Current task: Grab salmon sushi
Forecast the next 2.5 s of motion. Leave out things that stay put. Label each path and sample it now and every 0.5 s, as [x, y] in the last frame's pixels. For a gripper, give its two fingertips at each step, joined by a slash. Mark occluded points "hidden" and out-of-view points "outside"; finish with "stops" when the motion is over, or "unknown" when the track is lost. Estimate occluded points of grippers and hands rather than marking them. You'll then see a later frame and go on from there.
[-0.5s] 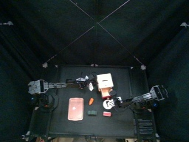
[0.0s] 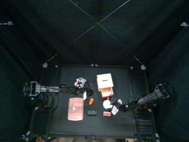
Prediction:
robot's left gripper: [94, 92]/[95, 97] [91, 101]/[89, 105] [89, 102]/[88, 106] stops
robot's right gripper: [107, 111]/[110, 105] [109, 115]/[111, 109] [108, 117]/[109, 111] [108, 117]/[109, 112] stops

